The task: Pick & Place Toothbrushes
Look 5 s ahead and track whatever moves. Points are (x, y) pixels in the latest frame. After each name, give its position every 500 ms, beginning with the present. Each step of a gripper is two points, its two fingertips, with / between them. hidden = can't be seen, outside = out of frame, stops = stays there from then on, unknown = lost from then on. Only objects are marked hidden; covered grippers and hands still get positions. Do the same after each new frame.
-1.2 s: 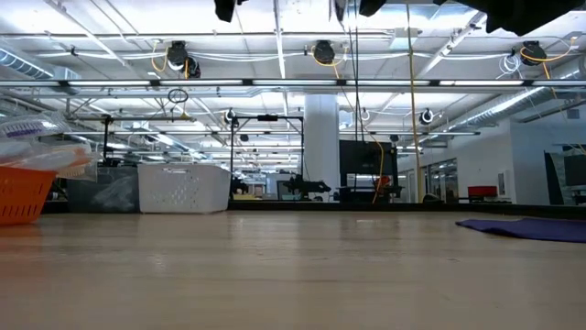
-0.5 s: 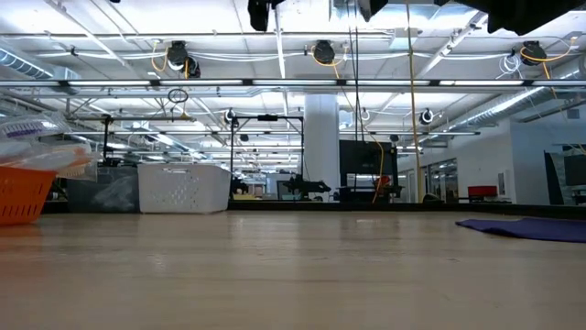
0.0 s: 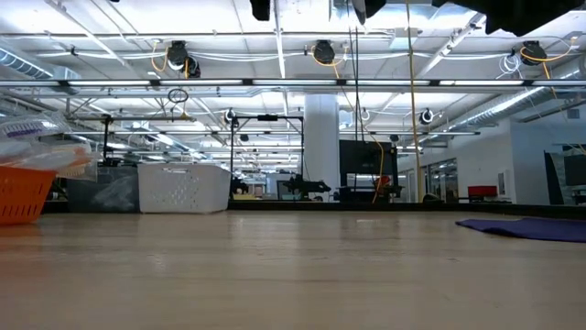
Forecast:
toothbrush in clear packaging: (356, 5) (312, 9) (268, 13) (223, 16) (145, 18) (67, 20) (5, 22) hidden (27, 129) (29, 134) (29, 134)
robot's left gripper: outside outside outside outside (41, 17)/(41, 16) outside outside outside outside outside outside
robot's right gripper: outside outside outside outside outside outside outside outside outside outside (359, 50)/(353, 59)

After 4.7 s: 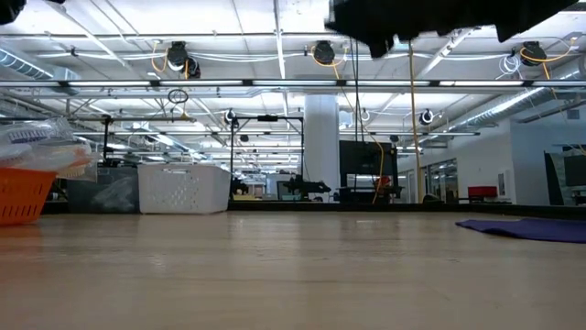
robot's left gripper: (62, 1)/outside outside (102, 33)/(100, 26) (151, 47)/(148, 41) (157, 109)/(156, 106) (149, 133)/(148, 130) stops
robot's right gripper: outside/(325, 10) (378, 58)/(375, 67) (419, 62)/(414, 72) (419, 89)/(414, 98) (425, 112)/(421, 120) (432, 149)/(429, 154) (434, 156)/(431, 161) (459, 88)/(445, 99) (499, 80)/(476, 89) (497, 58)/(474, 69) (497, 58)/(474, 69)

